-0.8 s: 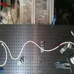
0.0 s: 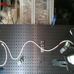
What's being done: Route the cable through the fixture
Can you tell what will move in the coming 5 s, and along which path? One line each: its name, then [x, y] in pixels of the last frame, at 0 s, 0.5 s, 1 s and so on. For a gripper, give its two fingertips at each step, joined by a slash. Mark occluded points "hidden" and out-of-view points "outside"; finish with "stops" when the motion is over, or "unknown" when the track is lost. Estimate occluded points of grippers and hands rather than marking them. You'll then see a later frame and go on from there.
robot's right gripper: [72, 51]/[73, 51] [67, 51]/[68, 51] [66, 50]/[66, 50] [65, 50]/[66, 50] [64, 49]/[64, 49] [63, 48]/[64, 48] [63, 48]/[64, 48] [63, 49]/[64, 49] [63, 52]/[63, 52] [64, 53]/[64, 53] [64, 52]/[65, 52]

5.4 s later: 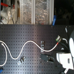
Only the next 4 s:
white cable with red band: [31, 49] [31, 49] [31, 48] [31, 48] [30, 48] [30, 48] [30, 47] stops
robot's right gripper: [65, 52]/[65, 52] [67, 50]/[68, 50] [69, 48]/[69, 48] [68, 45]/[68, 45] [65, 43]/[66, 43] [62, 43]/[62, 42] [61, 42]/[61, 42] [57, 41]/[58, 41] [53, 41]/[53, 41]

